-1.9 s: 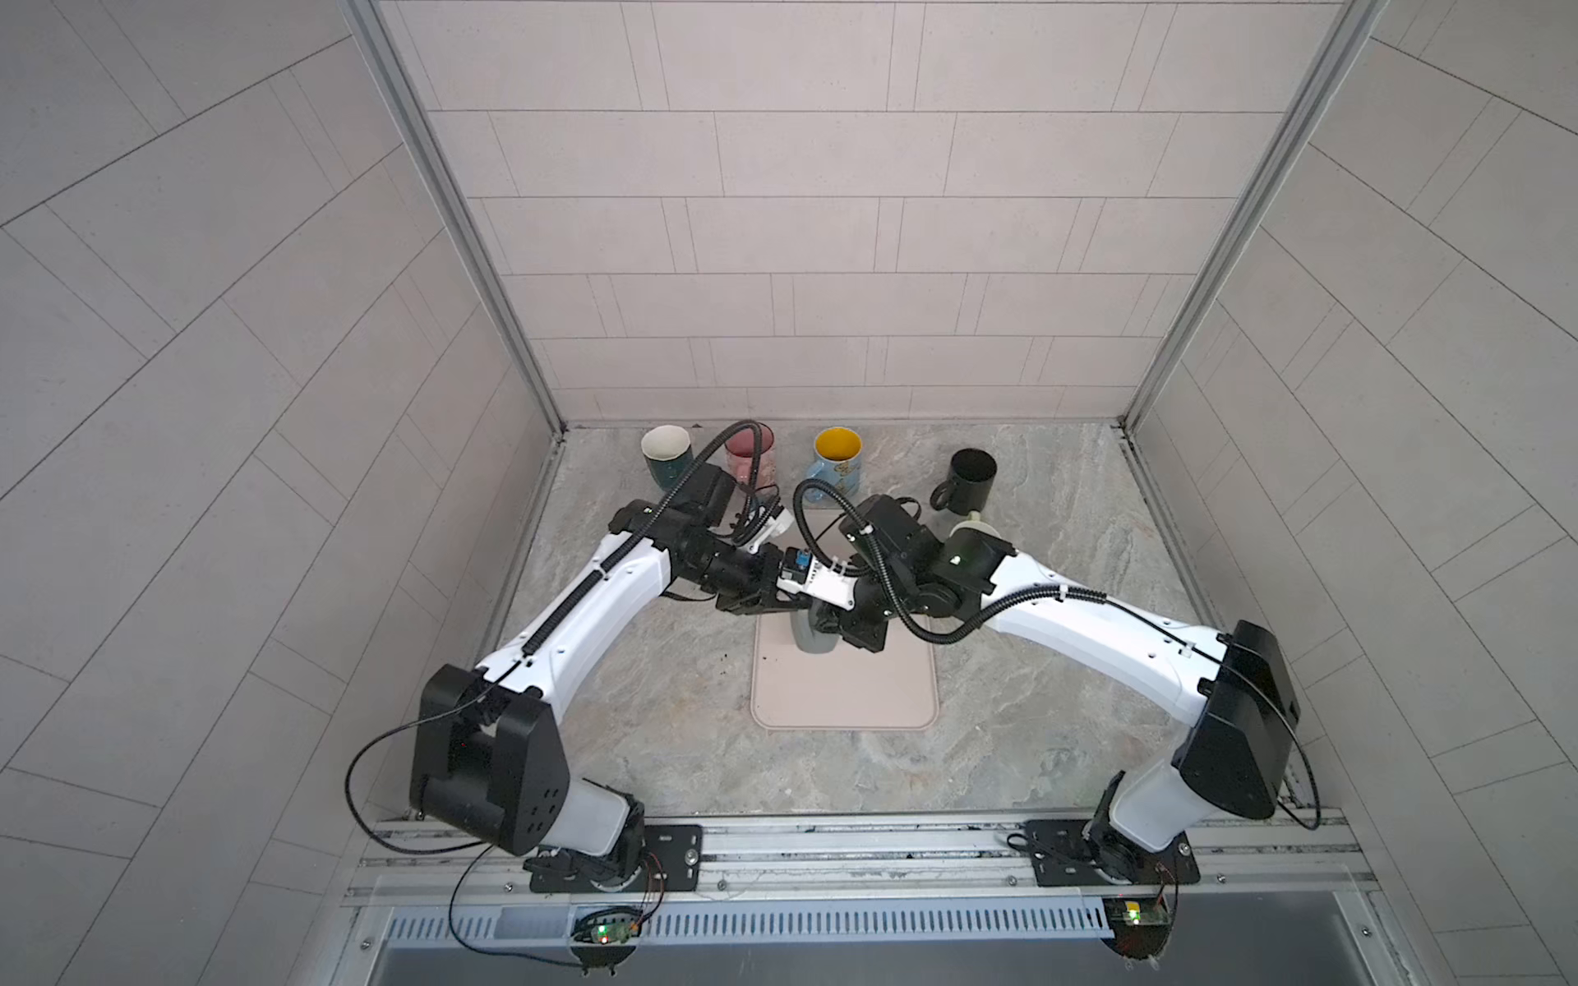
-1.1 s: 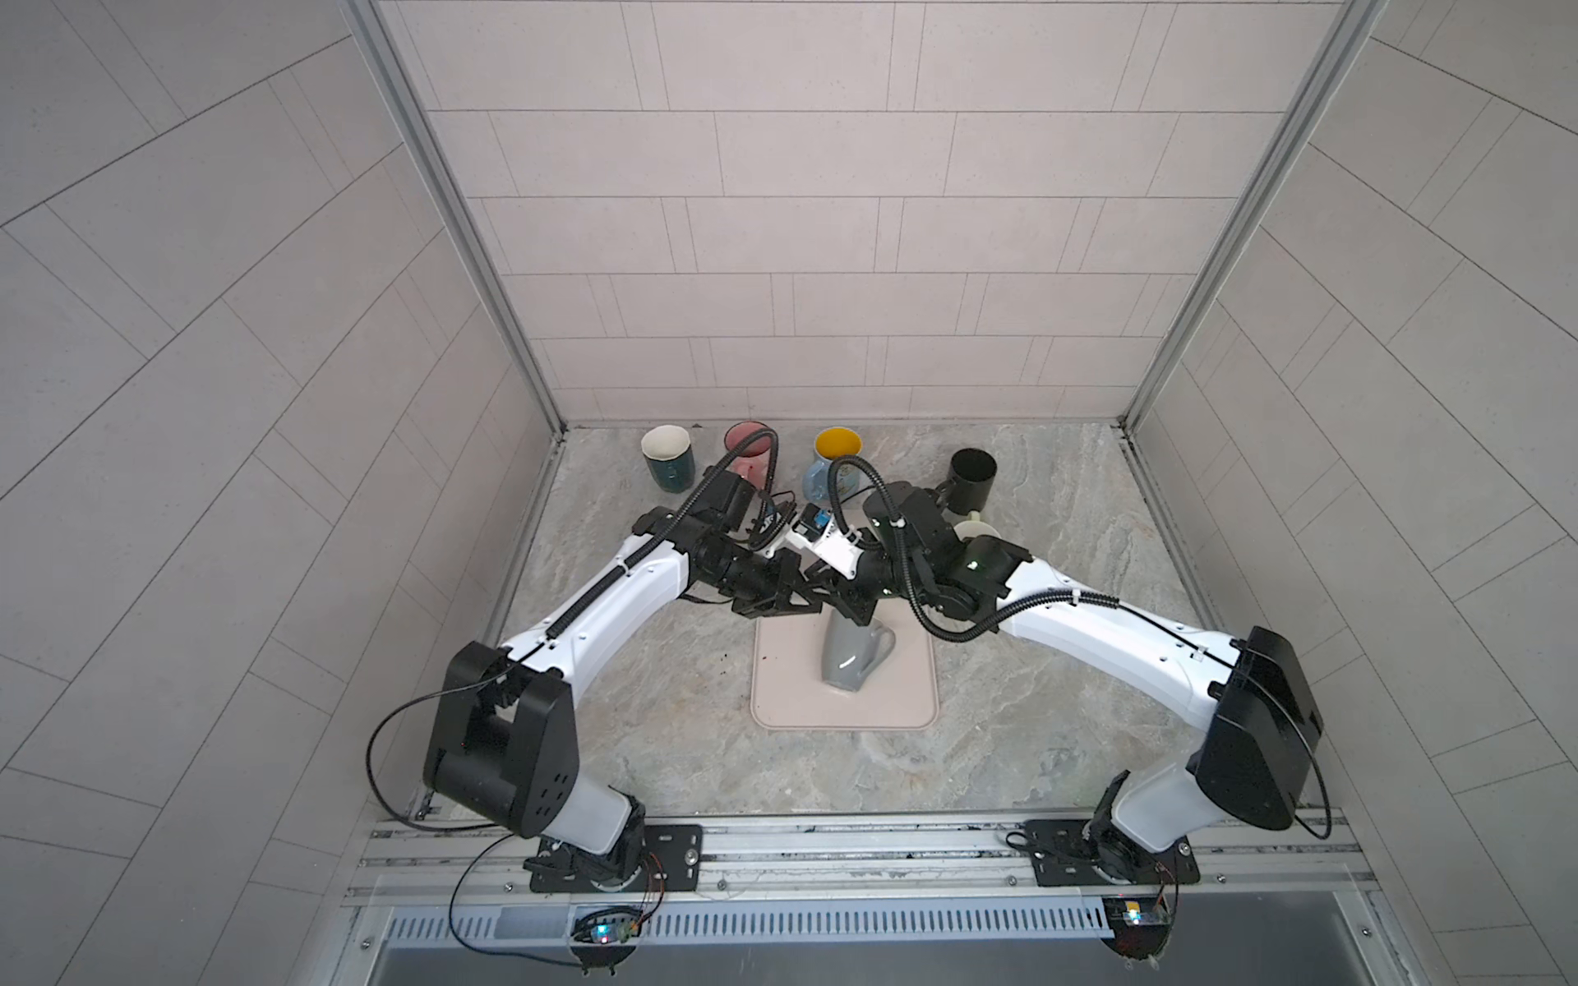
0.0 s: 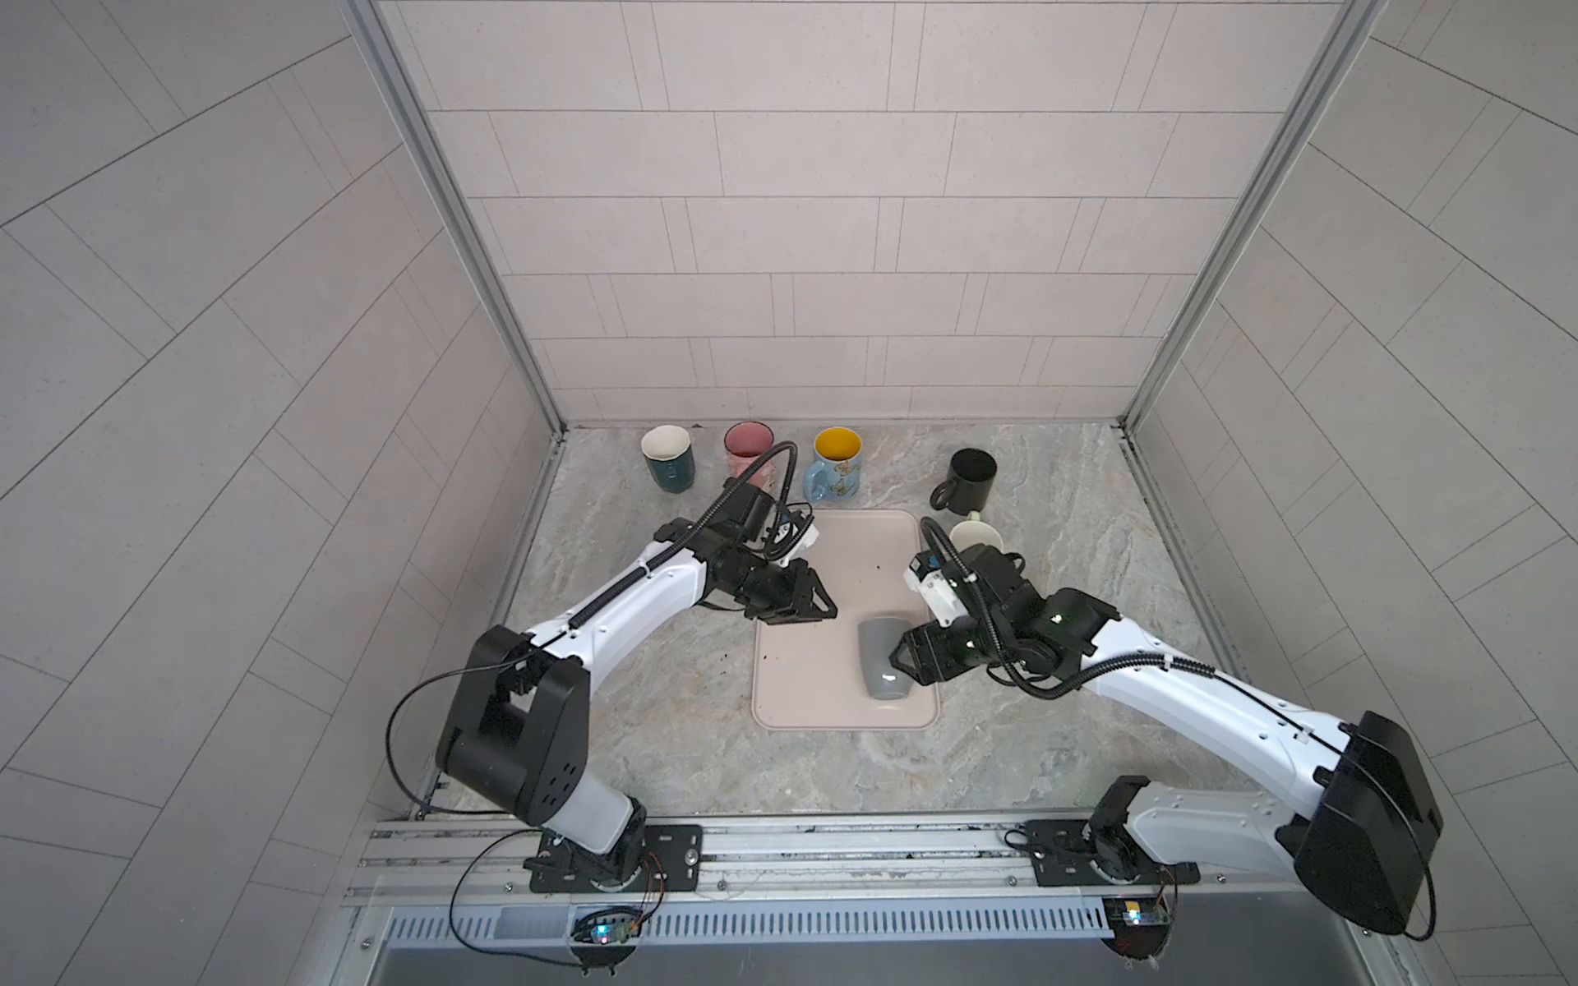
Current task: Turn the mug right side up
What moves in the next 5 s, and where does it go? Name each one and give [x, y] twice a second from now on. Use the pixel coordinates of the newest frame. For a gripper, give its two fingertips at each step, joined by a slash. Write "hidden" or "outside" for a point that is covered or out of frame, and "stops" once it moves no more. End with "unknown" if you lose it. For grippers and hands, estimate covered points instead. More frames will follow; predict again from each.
gray mug: [888, 656] [888, 656] [886, 654] [879, 630] [878, 622] [879, 623] [880, 626] [879, 627] [878, 629] [888, 617] [942, 585]
left gripper: [838, 616]/[828, 599] [859, 618]/[849, 599] [871, 625]/[861, 607] [869, 636]/[861, 617] [863, 634]/[856, 612] [849, 616]/[840, 597] [831, 597]/[821, 582] [819, 598]/[809, 583] stops
right gripper: [897, 668]/[890, 656] [910, 676]/[909, 662] [900, 680]/[902, 665] [876, 657]/[880, 642] [879, 643]/[884, 628] [868, 627]/[872, 612] [848, 614]/[850, 599] [850, 626]/[847, 609] [851, 638]/[843, 619] [865, 632]/[857, 614] [923, 606]/[914, 588]

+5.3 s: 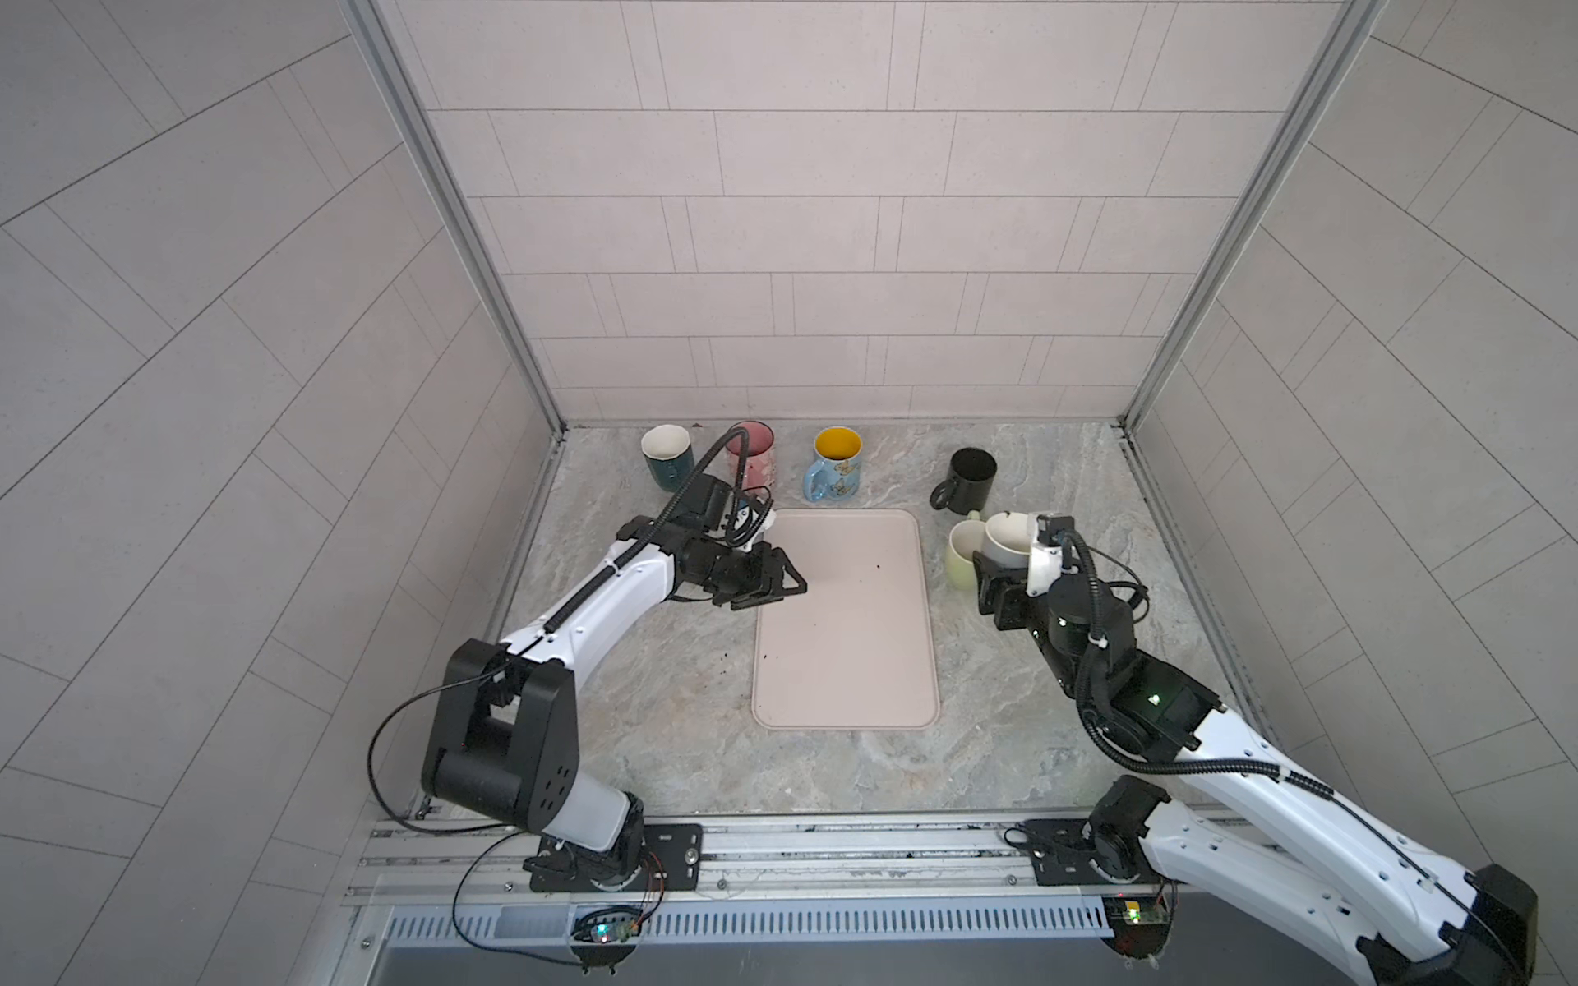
gray mug: [1008, 552] [1068, 535] [1076, 518] [1074, 507] [1071, 492] [1066, 483] [1065, 481] [1065, 481] [1065, 480] [1036, 472] [947, 455]
left gripper: [806, 592]/[799, 577] [809, 584]/[801, 569] [811, 582]/[803, 567] [813, 578]/[804, 563] [814, 576]/[804, 561] [814, 575]/[806, 560] [815, 571]/[807, 556] [816, 567]/[809, 552] [815, 564]/[807, 549] [795, 550]/[787, 535] [745, 529]/[737, 514]
right gripper: [986, 577]/[979, 557] [1038, 555]/[1045, 532] [1040, 534]/[1054, 512] [1035, 524]/[1051, 500] [1033, 508]/[1049, 484] [1027, 496]/[1046, 473] [1026, 493]/[1045, 471] [1026, 493]/[1045, 471] [1026, 492]/[1045, 470] [999, 487]/[1014, 465] [921, 478]/[919, 455]

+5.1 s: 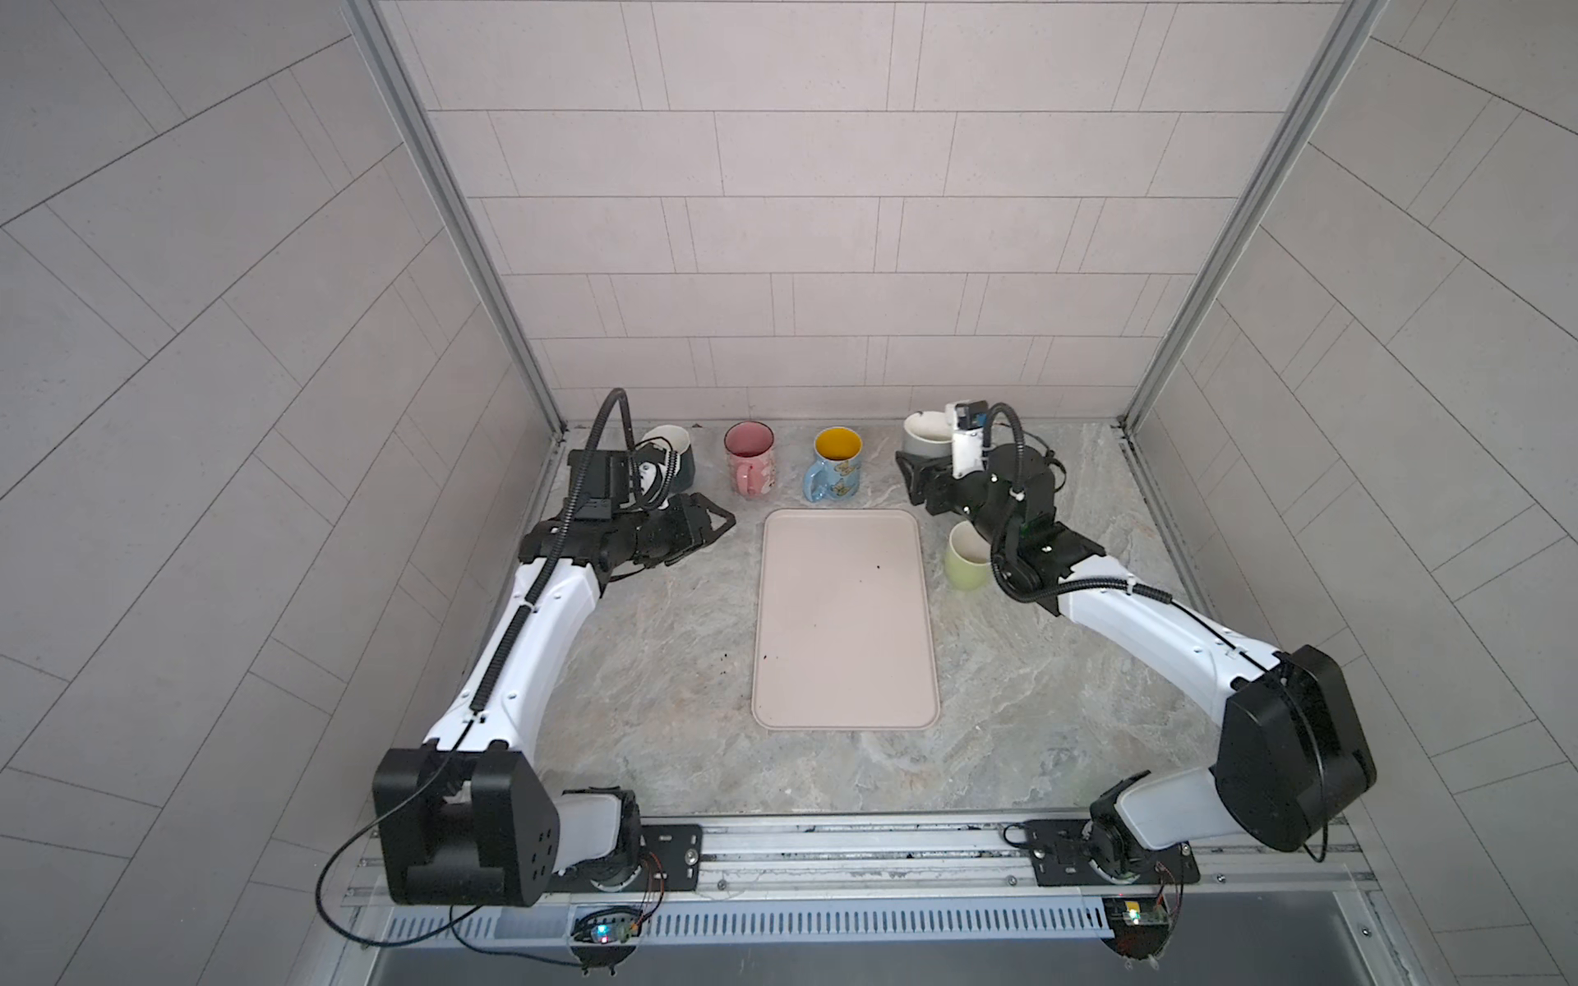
gray mug: [930, 451] [878, 471] [827, 492] [786, 506] [784, 494] [782, 483] stops
left gripper: [735, 525]/[727, 510] [730, 497]/[725, 479] [726, 469]/[722, 449] [724, 450]/[722, 427] [734, 467]/[730, 444] [743, 485]/[738, 460] stops
right gripper: [905, 476]/[900, 454] [863, 490]/[864, 470] [822, 504]/[828, 487] [789, 513]/[799, 498] [789, 499]/[798, 486] [789, 486]/[797, 473] stops

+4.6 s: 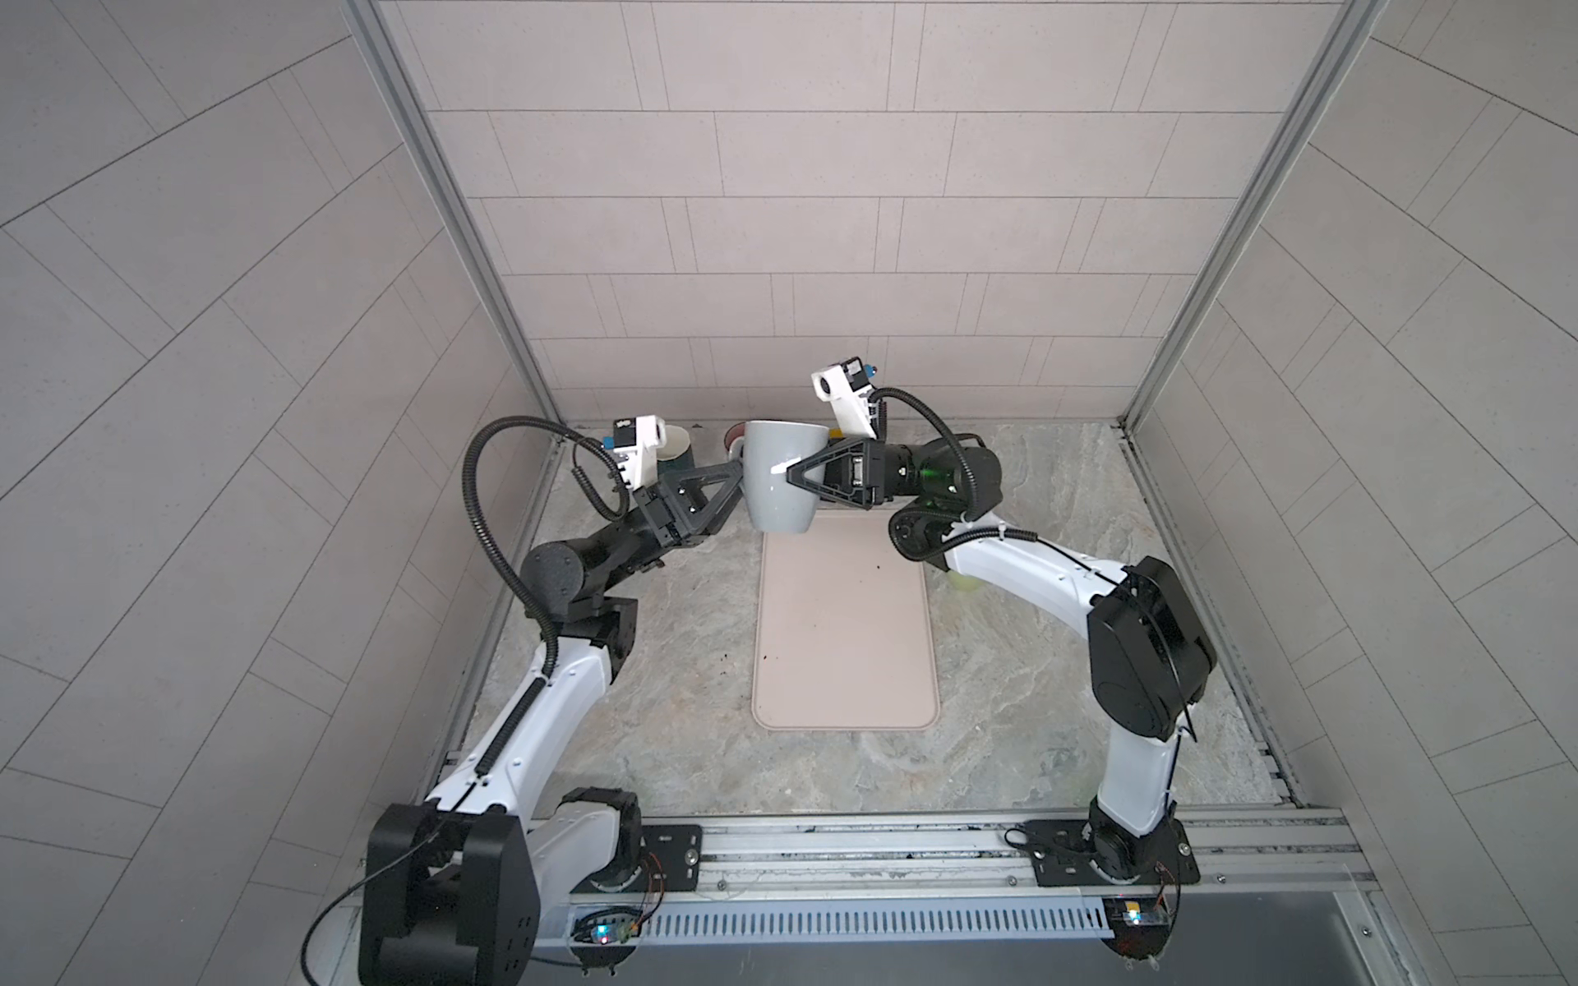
gray mug: [784, 476] [781, 479] [777, 482] [778, 485] [783, 492] [789, 498] [796, 502] [800, 503] [793, 495] [766, 501] [736, 530]
left gripper: [742, 486]/[740, 463] [740, 488]/[736, 468] [738, 490]/[733, 472] [740, 493]/[735, 476] [747, 498]/[742, 482] [755, 502]/[751, 487] [760, 504]/[757, 491] [763, 505]/[762, 493] [757, 499]/[756, 487] [733, 510]/[729, 494] [707, 542]/[701, 524]
right gripper: [786, 476]/[794, 463] [784, 480]/[793, 468] [782, 485]/[792, 472] [783, 488]/[793, 476] [789, 493]/[797, 481] [797, 498]/[804, 486] [805, 502]/[812, 490] [813, 503]/[821, 492] [821, 505]/[827, 494] [826, 512]/[832, 498] [829, 519]/[836, 504]

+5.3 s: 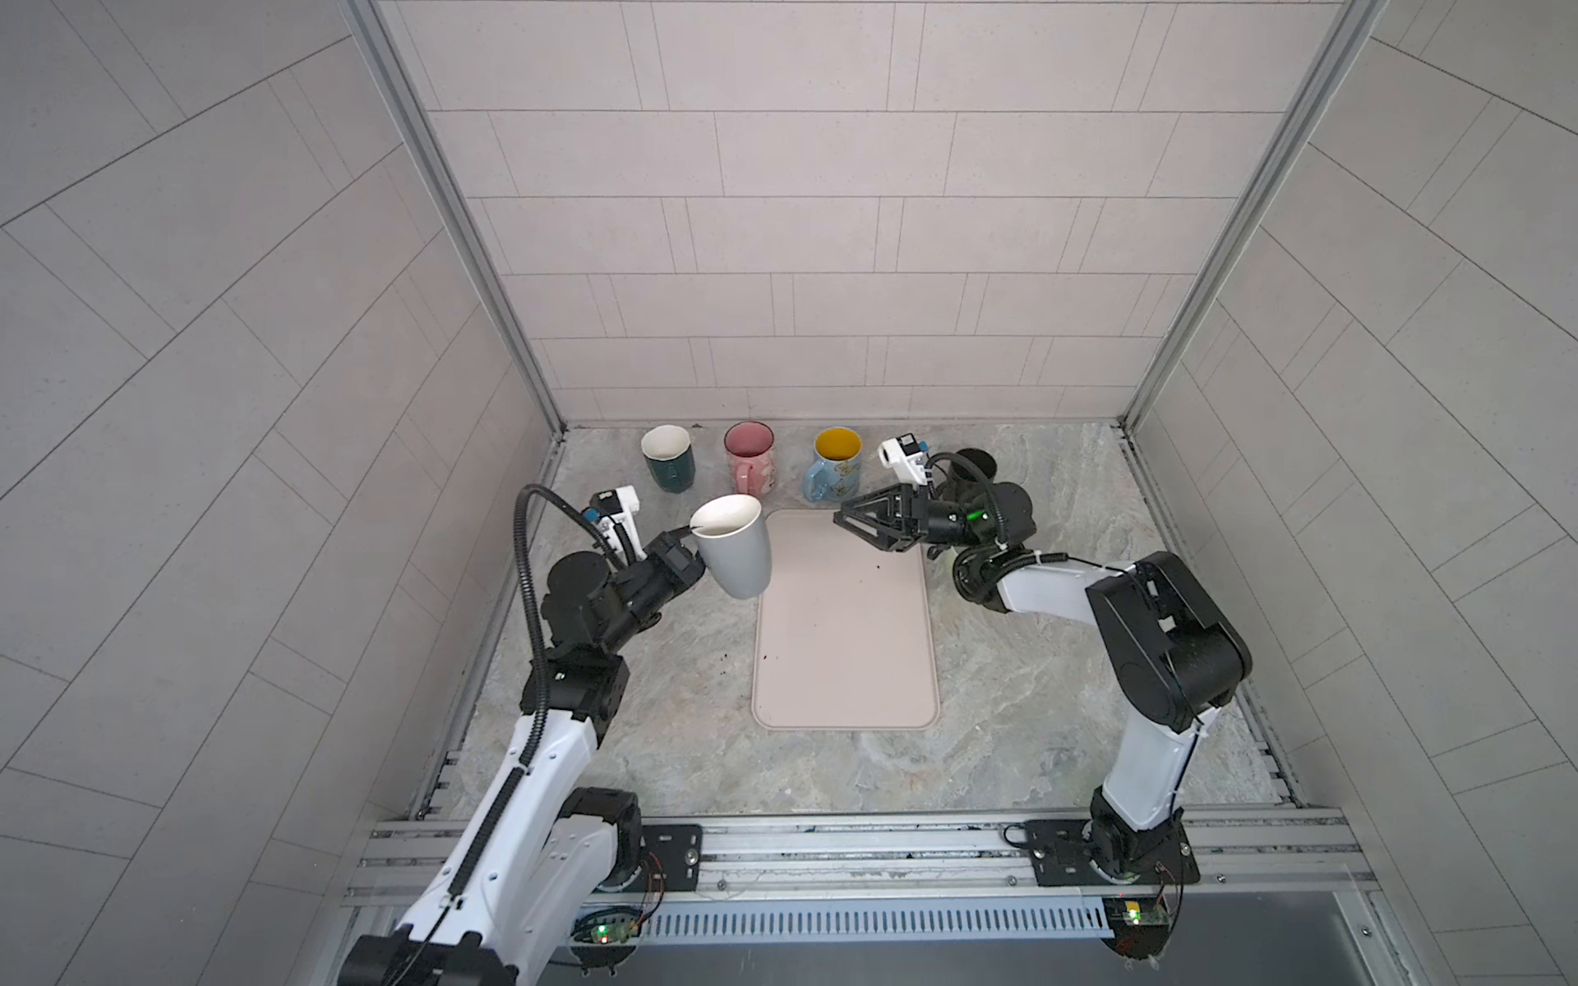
gray mug: [730, 545] [696, 577] [685, 579] [685, 572] [684, 573] [681, 574] [682, 575] [686, 577] [690, 579] [745, 562] [800, 546]
left gripper: [705, 552]/[698, 537] [680, 590]/[668, 573] [678, 594]/[663, 578] [681, 587]/[666, 572] [680, 587]/[665, 573] [678, 589]/[663, 574] [679, 590]/[664, 575] [681, 592]/[666, 577] [683, 594]/[668, 579] [729, 563]/[719, 549] [775, 531]/[769, 519]
right gripper: [833, 520]/[841, 505] [846, 511]/[856, 498] [854, 506]/[862, 493] [859, 502]/[866, 491] [860, 500]/[868, 491] [860, 500]/[868, 491] [860, 500]/[868, 490] [860, 500]/[868, 489] [860, 500]/[868, 488] [866, 535]/[870, 523] [872, 570]/[872, 558]

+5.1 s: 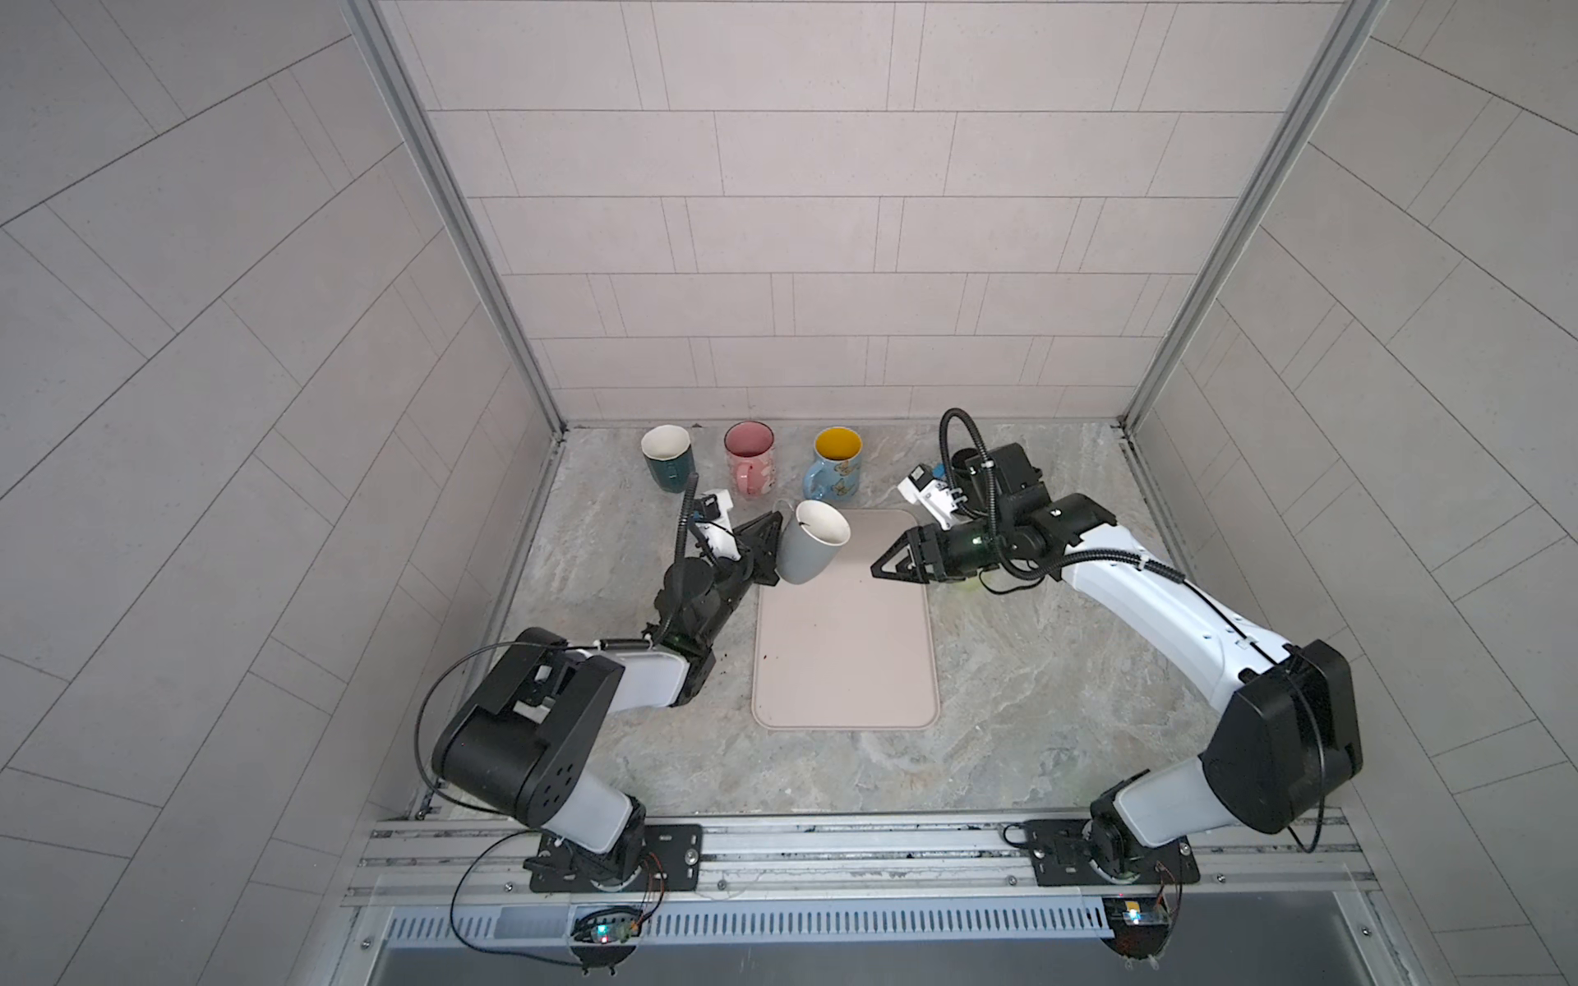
gray mug: [811, 542] [824, 547] [833, 555] [841, 562] [849, 566] [875, 567] [920, 574] [1003, 601] [1028, 567] [1053, 532] [1038, 515]
left gripper: [784, 525]/[779, 513] [799, 528]/[794, 515] [810, 533]/[805, 521] [819, 538]/[814, 526] [831, 532]/[816, 524] [828, 539]/[806, 533] [816, 540]/[789, 536] [786, 513]/[762, 510] [767, 511]/[752, 504] [747, 510]/[742, 498] [740, 508]/[735, 495]
right gripper: [873, 577]/[873, 564] [865, 556]/[864, 546] [859, 551]/[857, 541] [865, 557]/[864, 547] [876, 563]/[874, 553] [904, 567]/[901, 556] [949, 577]/[946, 565] [1033, 606]/[1028, 594] [1049, 569]/[1045, 557] [1065, 532]/[1063, 520] [1053, 515]/[1050, 503]

